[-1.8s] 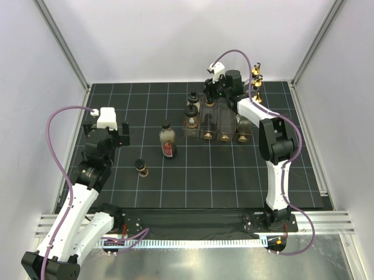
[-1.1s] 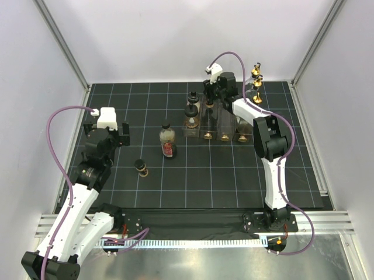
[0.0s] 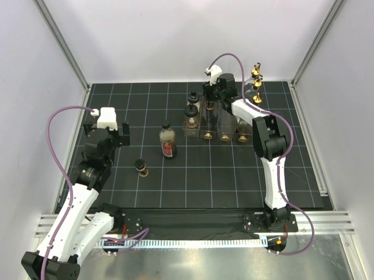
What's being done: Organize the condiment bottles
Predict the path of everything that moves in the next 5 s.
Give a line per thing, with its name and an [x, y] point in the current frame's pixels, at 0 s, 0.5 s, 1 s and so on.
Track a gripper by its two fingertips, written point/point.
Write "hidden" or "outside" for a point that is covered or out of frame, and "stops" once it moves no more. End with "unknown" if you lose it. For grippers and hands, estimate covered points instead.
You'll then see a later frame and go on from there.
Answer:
robot's left gripper: [99, 128]/[123, 128] [99, 128]/[123, 128] [99, 128]/[124, 128] [100, 128]/[124, 128] [107, 126]/[131, 126] [111, 133]/[133, 130] [115, 145]/[136, 140] [120, 154]/[139, 147] [124, 167]/[144, 159] [126, 170]/[145, 162] [131, 173]/[150, 166]
robot's right gripper: [204, 94]/[212, 90] [204, 94]/[214, 89] [205, 82]/[217, 75] [204, 91]/[217, 77] [216, 115]/[225, 94] [222, 150]/[227, 128] [225, 161]/[229, 138] [226, 166]/[229, 144] stops

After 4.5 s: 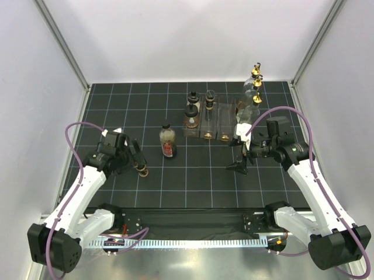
small black-capped spice jar: [141, 168] [141, 168] [141, 168] [141, 168] [141, 165] [138, 158] [140, 147] [155, 129] [186, 117] [206, 111] [207, 112]
robot's left gripper: [126, 170]/[145, 162] [131, 173]/[150, 166] [131, 174]/[151, 169] [134, 169]/[147, 165] [136, 165]/[144, 163] [133, 157]/[142, 156] [133, 146]/[142, 146] [149, 128]/[157, 128] [183, 113]/[191, 115] [199, 110]/[207, 113] [203, 111]/[210, 114]
robot's right gripper: [226, 167]/[228, 145] [226, 167]/[228, 145] [226, 167]/[228, 145] [226, 168]/[228, 146] [226, 168]/[228, 146] [226, 168]/[228, 146] [226, 168]/[229, 146] [226, 167]/[229, 145] [228, 166]/[231, 144] [233, 161]/[239, 140] [233, 161]/[239, 140]

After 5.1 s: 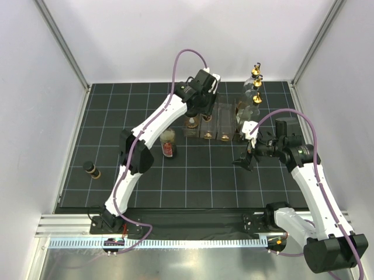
small black-capped spice jar: [207, 112] [207, 115] [207, 120] stops
robot's left gripper: [203, 111]/[210, 114] [203, 115]/[210, 118] [203, 118]/[210, 121] [203, 120]/[211, 124] [204, 119]/[213, 123] [204, 95]/[216, 100] [170, 82]/[191, 89] [114, 95]/[141, 98] [98, 109]/[125, 109] [86, 128]/[113, 122] [92, 139]/[117, 132]

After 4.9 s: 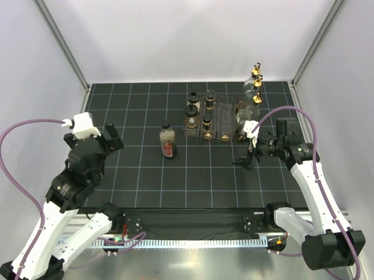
small black-capped spice jar: hidden hidden hidden hidden [92, 170] [92, 169] [94, 158] [107, 151] [114, 137] [130, 128] [149, 119]
robot's left gripper: [91, 137]/[116, 130] [93, 147]/[116, 137] [95, 156]/[115, 144] [93, 167]/[110, 151] [88, 177]/[99, 159] [87, 175]/[92, 164] [89, 162]/[93, 154] [102, 152]/[107, 147] [108, 136]/[114, 131] [114, 121]/[121, 118] [140, 114]/[146, 113]

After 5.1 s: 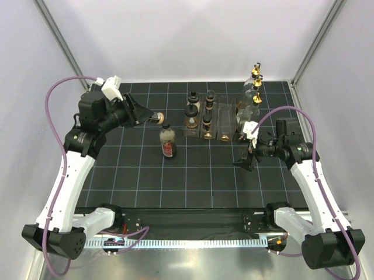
small black-capped spice jar: [153, 117] [169, 127] [185, 137] [201, 147] [206, 151] [208, 153] [208, 153] [208, 154] [208, 156] [213, 154] [217, 146]
robot's left gripper: [146, 113]/[152, 112] [171, 117]/[177, 117] [191, 134]/[198, 136] [198, 142]/[205, 144] [202, 145]/[210, 147] [205, 147]/[212, 150] [205, 146]/[213, 147] [203, 145]/[214, 147] [188, 130]/[205, 133] [170, 131]/[189, 137] [179, 141]/[195, 153]
robot's right gripper: [233, 162]/[239, 142] [236, 158]/[241, 136] [238, 162]/[242, 139] [234, 167]/[236, 143] [225, 166]/[228, 142] [207, 162]/[209, 140] [202, 155]/[204, 146] [202, 158]/[203, 149] [205, 163]/[205, 154] [211, 157]/[212, 149] [212, 150]/[214, 143]

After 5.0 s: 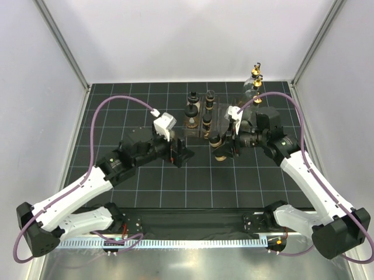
small black-capped spice jar: [217, 147] [216, 133] [214, 128] [213, 128] [211, 129] [207, 134] [206, 141] [207, 139] [212, 126] [217, 112] [221, 101]
robot's left gripper: [177, 141]/[193, 152] [196, 138]/[211, 151] [204, 132]/[219, 141] [212, 135]/[218, 138] [207, 139]/[213, 144] [202, 144]/[207, 149] [202, 146]/[207, 153] [200, 144]/[207, 153] [180, 134]/[195, 153] [131, 125]/[155, 136] [102, 129]/[126, 127]
robot's right gripper: [213, 151]/[215, 144] [209, 136]/[213, 133] [208, 130]/[213, 128] [208, 129]/[212, 128] [206, 134]/[210, 132] [207, 137]/[213, 132] [205, 136]/[211, 129] [207, 136]/[209, 132] [216, 127]/[220, 120] [219, 107]/[225, 101] [217, 97]/[224, 92]

